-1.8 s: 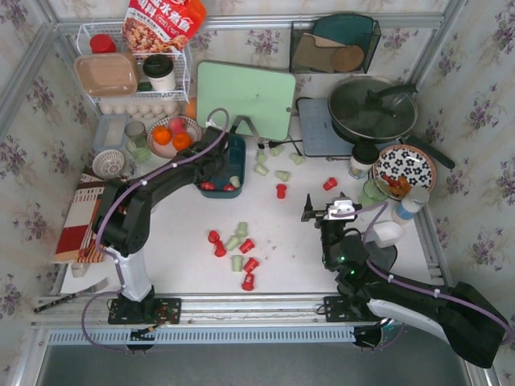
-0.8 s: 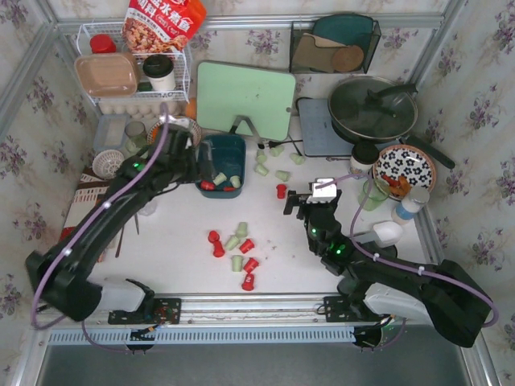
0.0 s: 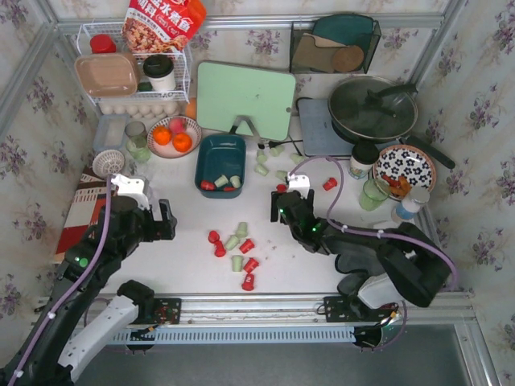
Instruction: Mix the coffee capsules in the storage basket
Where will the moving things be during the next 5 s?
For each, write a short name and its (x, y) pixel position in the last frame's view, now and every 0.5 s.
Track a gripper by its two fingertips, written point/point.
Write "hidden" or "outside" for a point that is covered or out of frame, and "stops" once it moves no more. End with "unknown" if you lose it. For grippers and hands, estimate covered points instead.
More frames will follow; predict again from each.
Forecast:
red coffee capsule: (281, 191) hidden hidden hidden hidden (226, 182) (226, 182) (226, 182) (226, 182) (226, 182) hidden
red coffee capsule: (213, 236) (213, 236) (213, 236) (213, 236) (213, 236) (213, 236) (213, 236) (213, 236) (213, 236) (216, 235) (216, 201)
robot's left gripper: (146, 219)/(176, 220) (151, 219)/(180, 221) (150, 220)/(179, 221) (150, 220)/(179, 222) (151, 220)/(180, 222) (152, 221)/(181, 222) (157, 225)/(186, 225) (186, 234)/(212, 233) (207, 230)/(224, 232) (215, 231)/(221, 231) (212, 192)/(218, 193)
robot's right gripper: (276, 205)/(298, 204) (275, 191)/(287, 192) (281, 192)/(285, 192) (244, 174)/(251, 173) (222, 179)/(234, 174) (229, 176)/(245, 171) (281, 198)/(299, 193) (292, 193)/(313, 190) (298, 190)/(321, 188) stops

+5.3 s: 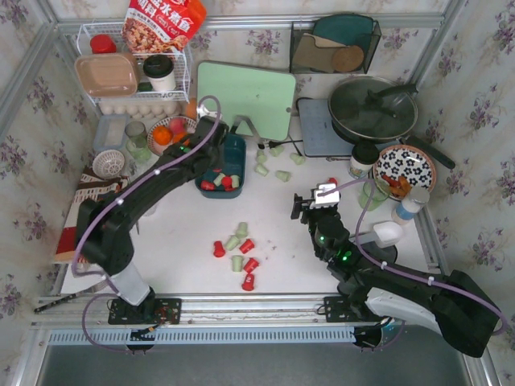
robot's left gripper: (213, 160)/(219, 160) (215, 158)/(226, 158) (201, 156)/(220, 155) (161, 183)/(184, 181) (141, 219)/(172, 222) stops
robot's right gripper: (296, 193)/(319, 190) (295, 192)/(319, 189) (291, 191)/(315, 188) (300, 188)/(323, 189) (316, 186)/(334, 192) (318, 179)/(333, 188) (325, 177)/(336, 184) (325, 178)/(332, 181) (247, 145)/(256, 146) (216, 161)/(232, 158) (225, 156)/(248, 152)

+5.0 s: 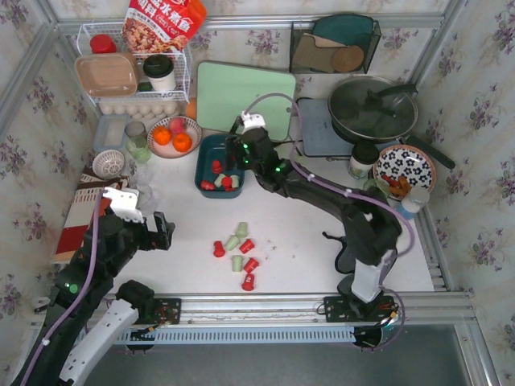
red coffee capsule: (219, 249) (219, 249) (219, 249) (219, 249) (217, 250) (216, 250) (217, 243) (218, 224) (220, 183) (223, 165) (224, 163)
pale green coffee capsule: (233, 243) (233, 243) (233, 243) (233, 242) (230, 249) (227, 254) stops
robot's left gripper: (144, 220)/(174, 224) (148, 219)/(178, 223) (168, 228)/(196, 227) (209, 233)/(235, 232) (208, 242)/(226, 242) (205, 240)/(225, 239) (210, 248)/(225, 247) (215, 235)/(223, 235) (214, 166)/(222, 165) (203, 160)/(226, 159) (155, 166)/(184, 155)
robot's right gripper: (226, 156)/(250, 151) (295, 186)/(325, 182) (310, 181)/(340, 183) (315, 179)/(345, 183) (316, 178)/(347, 183) (315, 179)/(345, 183) (315, 179)/(345, 183) (314, 179)/(345, 183) (312, 180)/(342, 183) (306, 180)/(336, 181) (290, 181)/(319, 180)

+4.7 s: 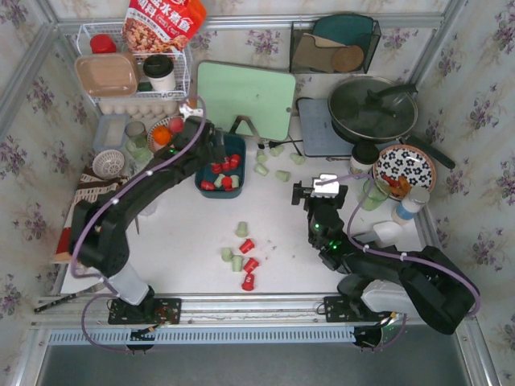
pale green coffee capsule: (282, 175) (282, 175) hidden hidden hidden hidden hidden hidden (234, 171) stops
robot's left gripper: (193, 156)/(220, 153) (141, 183)/(171, 172) (131, 223)/(162, 218) (129, 223)/(160, 219) (129, 223)/(160, 219) (128, 223)/(160, 219) (128, 223)/(159, 219) (129, 223)/(160, 218) (140, 221)/(170, 220) (161, 221)/(188, 223) (189, 239)/(214, 246)
robot's right gripper: (301, 180)/(331, 181) (286, 183)/(314, 180) (277, 176)/(301, 171) (277, 171)/(297, 168) (276, 176)/(291, 174) (280, 171)/(290, 170) (227, 149)/(237, 146) (223, 171)/(241, 163) (250, 175)/(272, 167) (308, 190)/(338, 191) (314, 184)/(344, 188)

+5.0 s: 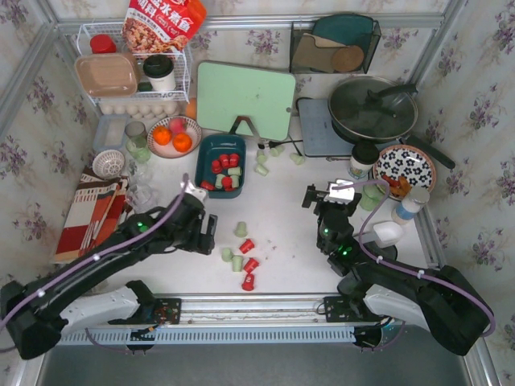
pale green coffee capsule: (227, 254) (227, 254) (227, 254) hidden hidden hidden hidden hidden (208, 175) stops
robot's left gripper: (189, 239)/(213, 245) (219, 246)/(237, 254) (222, 251)/(234, 256) (222, 252)/(231, 256) (225, 248)/(230, 250) (208, 209)/(215, 211) (206, 164)/(212, 163) (208, 166)/(213, 166) (195, 163)/(213, 161) (168, 170)/(189, 167) (144, 213)/(166, 214)

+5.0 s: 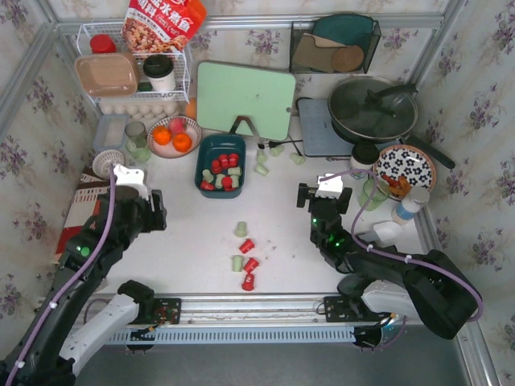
pale green coffee capsule: (261, 170) (261, 170) (261, 170) hidden hidden hidden hidden (224, 168) stops
robot's left gripper: (144, 210)/(166, 211) (147, 215)/(169, 217) (146, 217)/(168, 220) (146, 219)/(167, 223) (146, 220)/(168, 223) (146, 220)/(168, 223) (146, 220)/(168, 223) (147, 220)/(169, 223) (155, 220)/(176, 223) (177, 240)/(194, 242) (208, 259)/(225, 262)
robot's right gripper: (308, 185)/(338, 188) (303, 180)/(332, 182) (262, 161)/(288, 156) (252, 165)/(271, 159) (255, 168)/(265, 165) (242, 153)/(252, 150) (217, 146)/(231, 141) (221, 140)/(242, 134) (264, 177)/(289, 169) (293, 191)/(319, 187) (295, 188)/(322, 186)

